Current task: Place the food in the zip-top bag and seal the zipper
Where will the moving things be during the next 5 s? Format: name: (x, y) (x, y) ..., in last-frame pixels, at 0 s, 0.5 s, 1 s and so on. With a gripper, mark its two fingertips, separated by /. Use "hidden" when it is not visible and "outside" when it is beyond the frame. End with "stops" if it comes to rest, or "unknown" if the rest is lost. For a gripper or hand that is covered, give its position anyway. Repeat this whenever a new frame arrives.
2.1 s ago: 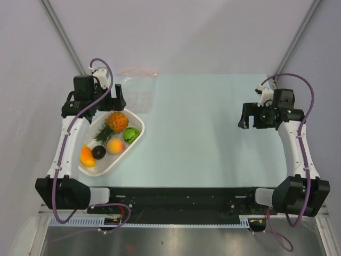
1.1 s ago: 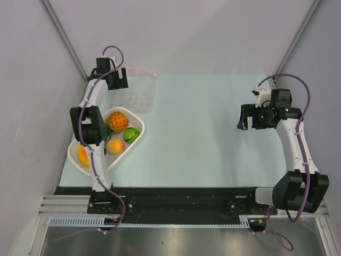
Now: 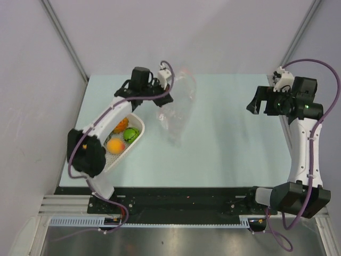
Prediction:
clear zip-top bag with pink zipper: (177, 105) (187, 126) (183, 134) (185, 132) (186, 131) (218, 115) (237, 115) (216, 123) (210, 112) (219, 129) (220, 130)
robot's left gripper: (172, 100)/(172, 100) (171, 120)/(171, 120) (172, 122)/(172, 122) (173, 120)/(173, 120) (174, 117)/(174, 117) (168, 98)/(178, 108) (163, 108)/(175, 112) (153, 123)/(166, 127) (148, 125)/(161, 126) (138, 120)/(152, 121) (102, 118)/(118, 115)
robot's right gripper: (248, 107)/(266, 108) (241, 117)/(257, 108) (229, 136)/(238, 125) (224, 151)/(232, 138) (213, 144)/(213, 144) (246, 119)/(246, 119) (249, 127)/(249, 127) (204, 124)/(204, 124) (195, 104)/(195, 104) (198, 123)/(198, 123) (198, 124)/(198, 124)

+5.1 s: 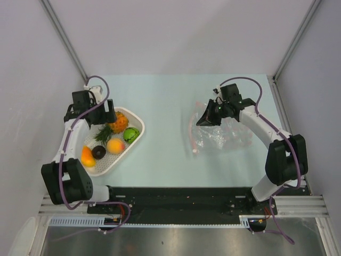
clear zip-top bag with pink zipper: (220, 130) (217, 130) (213, 131) (208, 131) (203, 131) (203, 129) (202, 125) (200, 122) (199, 120) (201, 118) (201, 124)
toy pineapple: (113, 126) (113, 126) (113, 123) (126, 119) (159, 130) (171, 143) (171, 144) (172, 142) (173, 136) (175, 128) (175, 133)
robot's left gripper: (100, 120)/(116, 118) (95, 129)/(109, 132) (104, 135)/(109, 137) (107, 120)/(107, 120) (155, 145)/(155, 145) (160, 153)/(160, 153) (162, 157)/(162, 157) (170, 158)/(170, 158) (169, 154)/(169, 154) (176, 146)/(177, 146) (169, 149)/(170, 150)
robot's right gripper: (197, 124)/(197, 124) (194, 126)/(194, 126) (192, 126)/(192, 126) (187, 127)/(187, 127) (184, 128)/(184, 128) (187, 130)/(187, 130) (184, 139)/(184, 139) (181, 143)/(181, 143) (178, 146)/(178, 146) (175, 142)/(175, 142) (173, 138)/(173, 138)

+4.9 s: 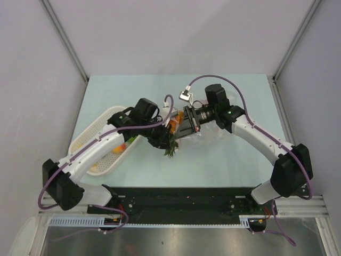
clear zip-top bag with pink zipper: (201, 120) (198, 141) (188, 142) (189, 140) (189, 142) (184, 139) (177, 138) (174, 137) (170, 139) (175, 137) (171, 136)
toy pineapple: (175, 130) (179, 147) (192, 155) (190, 155) (188, 152) (188, 148) (184, 149) (182, 148) (178, 148) (179, 149) (176, 148)
green toy watermelon: (131, 135) (131, 135) (131, 135) (131, 135) (131, 135) (131, 134) (129, 129) (132, 112) (153, 113) (153, 116) (155, 130)
robot's left gripper: (170, 148)/(171, 148) (160, 139)/(169, 148) (150, 138)/(159, 142) (163, 137)/(163, 137) (141, 125)/(154, 130) (121, 127)/(136, 132) (122, 130)/(135, 134) (121, 106)/(135, 112) (148, 110)/(158, 120) (144, 114)/(158, 123) (139, 120)/(149, 128)
robot's right gripper: (173, 138)/(173, 138) (173, 141)/(173, 141) (175, 131)/(175, 131) (186, 129)/(186, 129) (202, 135)/(202, 135) (191, 126)/(191, 126) (178, 129)/(178, 129) (166, 125)/(166, 125) (164, 125)/(164, 125) (166, 125)/(166, 125) (170, 121)/(170, 121)

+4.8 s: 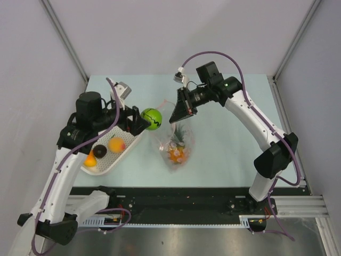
green toy watermelon: (151, 119) (159, 143) (157, 145) (156, 146) (156, 148) (158, 148) (158, 149) (158, 148) (159, 147) stops
toy peach: (116, 145) (116, 145) (116, 145) (117, 144) (118, 143) (123, 110) (152, 111) (156, 125) (161, 128) (165, 129) (165, 129)
robot's left gripper: (136, 112)/(151, 122) (140, 120)/(151, 128) (108, 136)/(125, 140) (108, 143)/(124, 147) (111, 143)/(124, 146) (111, 110)/(125, 115) (150, 110)/(160, 121) (145, 114)/(159, 128) (105, 122)/(122, 131) (92, 147)/(108, 155) (99, 148)/(106, 153)

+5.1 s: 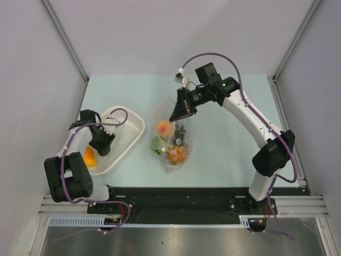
dark round toy fruit: (103, 149) (123, 113) (152, 114) (169, 115) (177, 118) stops
orange-yellow toy mango: (87, 156) (87, 156) (87, 156) (87, 156) (87, 156) (87, 156) (87, 156) (96, 153) (101, 152) stops
robot's left gripper: (101, 147)/(107, 152) (125, 104)/(133, 112) (162, 114)/(167, 122) (155, 105)/(169, 117) (95, 115)/(114, 117) (79, 150)/(96, 141) (78, 152)/(95, 142) (86, 150)/(101, 142) (96, 140)/(110, 135) (93, 145)/(110, 144) (101, 146)/(111, 146)

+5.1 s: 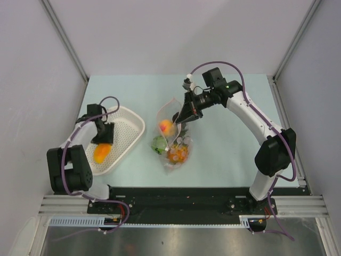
clear zip-top bag with pink zipper: (172, 135) (172, 136) (173, 137) (177, 140) (176, 140) (178, 145) (172, 147) (166, 150) (170, 151) (171, 149) (171, 149)
toy pineapple: (178, 148) (178, 150) (179, 151) (185, 151) (184, 153) (185, 157) (182, 158) (175, 155) hidden hidden hidden
green toy watermelon: (159, 145) (161, 148) (162, 149) (168, 153) (167, 153) (169, 157) (168, 160) (171, 168) (183, 158) (184, 155) (186, 154)
toy peach: (167, 128) (166, 130) (167, 132) (171, 135) (172, 136) (172, 140) (170, 142) hidden (165, 157) (168, 156) (169, 154)
dark round toy fruit: (179, 118) (178, 119) (179, 121) (182, 124) (182, 124) (180, 128) (172, 131) (152, 134) hidden hidden hidden
orange-yellow toy mango: (102, 151) (128, 110) (167, 110) (166, 127) (166, 129) (165, 134) (160, 138) (155, 143) (157, 150) (156, 148) (155, 147)
robot's left gripper: (102, 144)/(111, 144) (126, 86)/(137, 89) (167, 100)/(176, 103) (164, 116)/(174, 119) (156, 114)/(166, 135) (165, 137)/(161, 155) (165, 155)/(161, 163) (172, 158)/(172, 158) (183, 147)/(183, 147) (183, 142)/(183, 142) (184, 141)/(184, 141)
robot's right gripper: (176, 123)/(176, 123) (175, 119)/(175, 119) (175, 118)/(175, 118) (177, 118)/(177, 118) (177, 123)/(177, 123) (176, 128)/(176, 128) (170, 132)/(170, 132) (156, 130)/(159, 129) (192, 118)/(198, 109) (196, 141)/(199, 130) (190, 144)/(192, 134)

